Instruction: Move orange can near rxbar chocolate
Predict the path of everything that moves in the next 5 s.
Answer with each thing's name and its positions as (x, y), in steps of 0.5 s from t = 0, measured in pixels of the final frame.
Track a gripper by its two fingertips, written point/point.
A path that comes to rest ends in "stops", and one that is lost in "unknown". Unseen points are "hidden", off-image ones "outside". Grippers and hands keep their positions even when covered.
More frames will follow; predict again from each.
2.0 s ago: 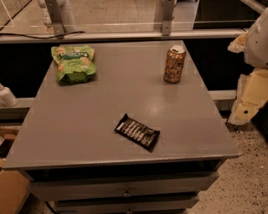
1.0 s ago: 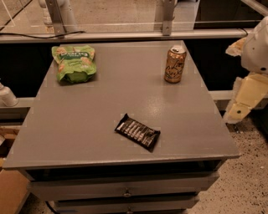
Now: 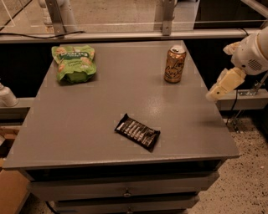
orange soda can: (175, 64) (175, 64) (175, 64) (175, 64) (175, 64) (175, 64) (175, 64) (171, 65) (173, 66) (176, 67) (179, 68)
robot gripper with yellow fingers: (209, 97)/(224, 50) (199, 93)/(216, 55) (190, 89)/(208, 60) (185, 88)/(203, 60) (181, 87)/(199, 60) (174, 84)/(192, 58) (162, 77)/(178, 53) (160, 71)/(170, 56) (161, 70)/(169, 58) (164, 71)/(172, 59) (167, 72)/(175, 61)

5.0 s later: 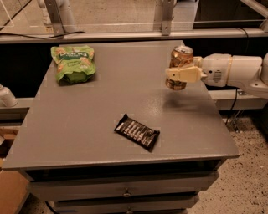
orange soda can: (179, 68) (173, 79) (169, 83) (163, 90) (156, 102) (153, 108) (151, 111) (151, 110) (151, 109) stops
robot gripper with yellow fingers: (167, 72)/(175, 61) (159, 86)/(167, 71) (155, 90)/(163, 73) (150, 99)/(156, 79) (143, 113)/(148, 91) (140, 119)/(145, 97) (139, 121)/(144, 99) (139, 121)/(144, 99) (138, 121)/(144, 99) (140, 128)/(146, 93) (152, 135)/(155, 84)

